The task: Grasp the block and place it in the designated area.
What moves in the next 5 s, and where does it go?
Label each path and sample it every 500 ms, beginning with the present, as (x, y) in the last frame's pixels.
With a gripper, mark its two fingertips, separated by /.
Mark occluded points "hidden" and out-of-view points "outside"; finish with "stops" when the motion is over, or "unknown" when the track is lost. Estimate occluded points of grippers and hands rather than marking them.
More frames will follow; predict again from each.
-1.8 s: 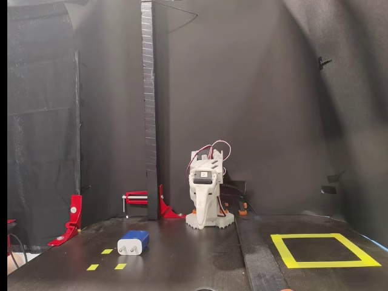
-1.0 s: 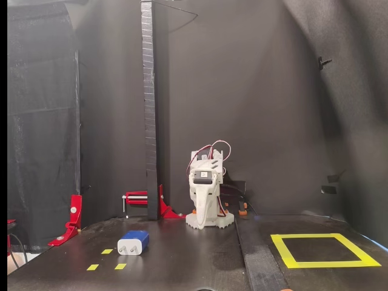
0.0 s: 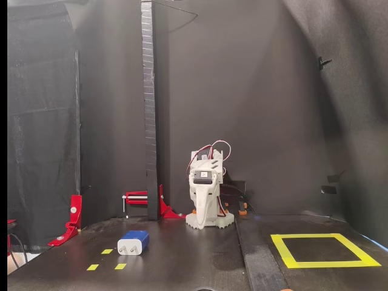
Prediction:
gripper: (202, 228)/(202, 228) (202, 225)/(202, 225) (199, 187)/(199, 187) (197, 153)/(197, 153) (189, 157)/(189, 157) (141, 172)/(141, 172) (121, 166)/(121, 166) (120, 172)/(120, 172) (116, 171)/(116, 171) (130, 190)/(130, 190) (142, 200)/(142, 200)

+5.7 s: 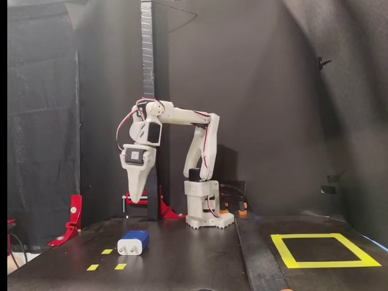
gripper: (135, 203)/(135, 203) (128, 202)/(128, 202) (130, 202)/(130, 202) (131, 202)/(131, 202) (132, 203)/(160, 206) (128, 204)/(160, 208) (120, 218)/(153, 220) (119, 233)/(151, 236) (118, 243)/(150, 246) (119, 249)/(152, 251) (120, 252)/(153, 254)

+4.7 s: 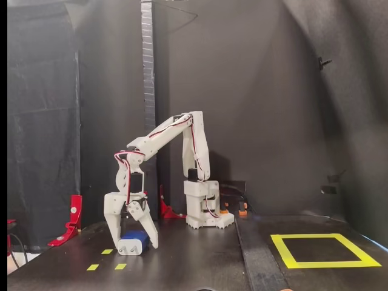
blue and white charger: (133, 242) (131, 243) (130, 243) (130, 233) (130, 220) (130, 210) (131, 201) (148, 201) (195, 205) (249, 205) (283, 202)
gripper: (119, 250)/(152, 253) (120, 253)/(144, 255) (122, 255)/(144, 256) (122, 252)/(145, 253) (120, 232)/(143, 231) (114, 206)/(138, 206) (115, 204)/(138, 204) (134, 209)/(159, 210) (185, 214)/(212, 214) (240, 217)/(268, 216) (275, 211)/(301, 210)

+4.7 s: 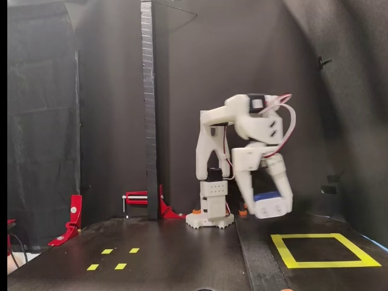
blue and white charger: (269, 205) (293, 200) (302, 206) (307, 227) (308, 234) (309, 237) (310, 240) stops
gripper: (257, 215)/(284, 214) (283, 209)/(309, 208) (288, 211)/(313, 210) (293, 233)/(318, 234) (297, 247)/(321, 249) (299, 250)/(323, 252) (297, 247)/(334, 251) (295, 245)/(336, 249) (291, 212)/(331, 213) (286, 199)/(326, 198) (286, 202)/(303, 202)

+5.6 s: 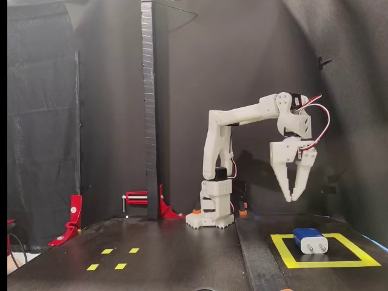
gripper: (291, 201)/(291, 201) (293, 202)/(293, 202) (291, 201)/(291, 201) (242, 204)/(242, 204) (198, 206)/(198, 206) (189, 187)/(189, 187) (191, 170)/(191, 170) (193, 175)/(193, 175) (196, 206)/(196, 206) (199, 228)/(199, 228) (200, 229)/(200, 229)

